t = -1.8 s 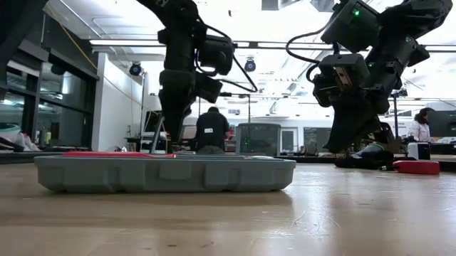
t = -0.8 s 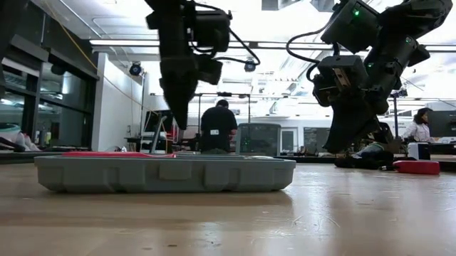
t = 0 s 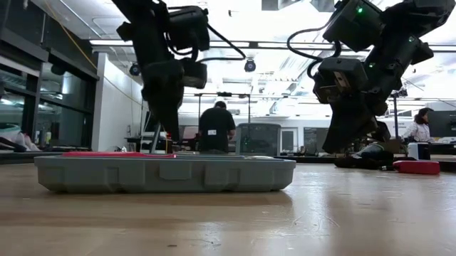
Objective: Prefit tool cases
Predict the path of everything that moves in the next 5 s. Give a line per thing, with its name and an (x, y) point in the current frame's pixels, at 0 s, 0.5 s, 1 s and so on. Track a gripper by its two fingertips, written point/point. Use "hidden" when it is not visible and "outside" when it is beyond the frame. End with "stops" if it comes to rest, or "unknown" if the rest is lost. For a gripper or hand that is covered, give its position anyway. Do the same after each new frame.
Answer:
robot's left gripper: (177, 138)/(177, 138) (177, 142)/(177, 142) (173, 145)/(173, 145) (175, 145)/(175, 145) (173, 153)/(173, 153) (171, 167)/(171, 167) (172, 166)/(172, 166) (183, 138)/(183, 138) (159, 164)/(159, 164) (169, 143)/(169, 143) (169, 167)/(169, 167)

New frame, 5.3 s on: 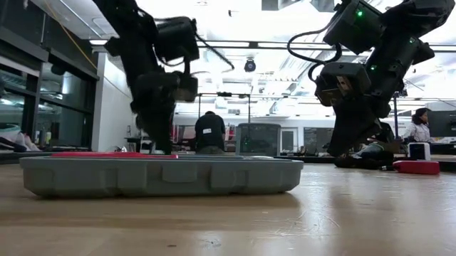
gray plastic tool case: (161, 176) (161, 176) (161, 176) (162, 176) (165, 176) (168, 176) (169, 176) (169, 176) (172, 176) (175, 176) (180, 176)
robot's left gripper: (168, 154)/(168, 154) (128, 114)/(128, 114) (97, 144)/(95, 141) (90, 164)/(87, 163) (96, 163)/(95, 161) (101, 159)/(100, 157) (101, 168)/(97, 167) (92, 175)/(92, 175) (138, 134)/(138, 134) (154, 142)/(154, 141) (160, 152)/(160, 151)

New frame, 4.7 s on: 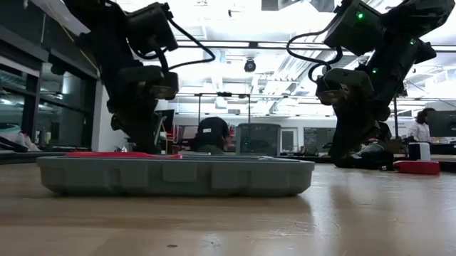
robot's left gripper: (152, 154)/(152, 154) (160, 152)/(161, 151) (163, 151)/(164, 149) (162, 153)/(163, 152) (162, 151)/(166, 144) (139, 132)/(143, 126) (129, 130)/(129, 130) (143, 125)/(143, 125) (143, 134)/(143, 134) (150, 158)/(150, 158) (152, 138)/(152, 138)
robot's right gripper: (332, 158)/(332, 158) (332, 158)/(332, 158) (332, 157)/(332, 157) (330, 157)/(330, 157) (331, 157)/(331, 157) (318, 147)/(318, 147) (263, 122)/(263, 122) (176, 119)/(176, 119) (172, 138)/(172, 138) stops

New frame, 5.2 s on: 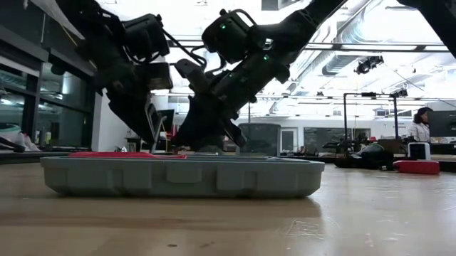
gray plastic tool case: (182, 176) (182, 176) (184, 177) (192, 177) (199, 178) (201, 178) (200, 177) (194, 176) stops
robot's left gripper: (154, 142)/(154, 142) (154, 151)/(154, 151) (157, 149)/(157, 149) (153, 165)/(153, 165) (157, 155)/(157, 155) (159, 150)/(159, 150) (162, 142)/(162, 142) (174, 84)/(174, 84) (173, 108)/(173, 108) (173, 112)/(173, 112) (196, 87)/(196, 87)
robot's right gripper: (175, 141)/(175, 141) (174, 138)/(174, 138) (164, 146)/(164, 146) (172, 161)/(172, 161) (172, 154)/(172, 154) (178, 157)/(178, 157) (181, 137)/(181, 137) (257, 98)/(257, 98) (321, 128)/(321, 128) (330, 157)/(330, 157) (330, 156)/(330, 156)

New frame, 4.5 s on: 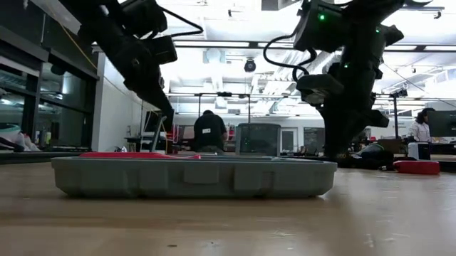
red tape measure with black strap: (416, 167) (416, 167) (416, 167) (416, 167) (416, 167) (416, 167) (416, 167) (418, 167) (400, 158) (348, 134) (297, 109)
robot's left gripper: (173, 112)/(173, 112) (196, 87)/(196, 87) (204, 78)/(204, 78) (203, 79)/(203, 79) (203, 80)/(203, 80) (199, 86)/(199, 86) (198, 87)/(198, 87) (197, 88)/(197, 88) (187, 98)/(187, 98) stops
robot's right gripper: (330, 157)/(330, 157) (330, 156)/(330, 156) (327, 155)/(328, 155) (316, 150)/(330, 157) (341, 155)/(357, 160) (350, 147)/(368, 152) (362, 150)/(381, 152) (364, 166)/(383, 167) (379, 176)/(386, 176) (326, 136)/(326, 136) (276, 68)/(276, 68)

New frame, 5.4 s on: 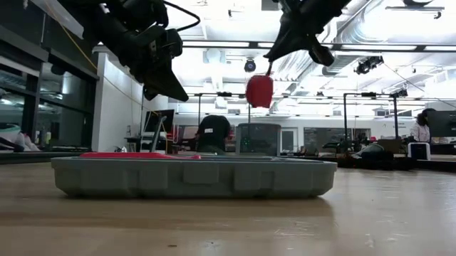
red tape measure with black strap: (259, 91) (258, 96) (258, 105) (260, 105) (262, 107) (257, 119) (253, 132) (248, 144) (250, 144) (246, 144) (243, 144)
robot's left gripper: (188, 98)/(188, 98) (188, 99)/(188, 99) (188, 100)/(188, 100) (188, 100)/(188, 100) (188, 101)/(188, 101) (187, 113)/(187, 113) (186, 114)/(186, 114) (184, 116)/(184, 116) (178, 118)/(178, 118) (190, 57)/(190, 57) (183, 62)/(183, 62)
robot's right gripper: (270, 58)/(270, 58) (266, 58)/(266, 58) (261, 65)/(261, 65) (260, 63)/(260, 63) (260, 65)/(260, 65) (254, 91)/(254, 91) (246, 93)/(246, 93) (235, 106)/(235, 106) (231, 115)/(231, 115) (230, 107)/(230, 107) (235, 105)/(235, 105)

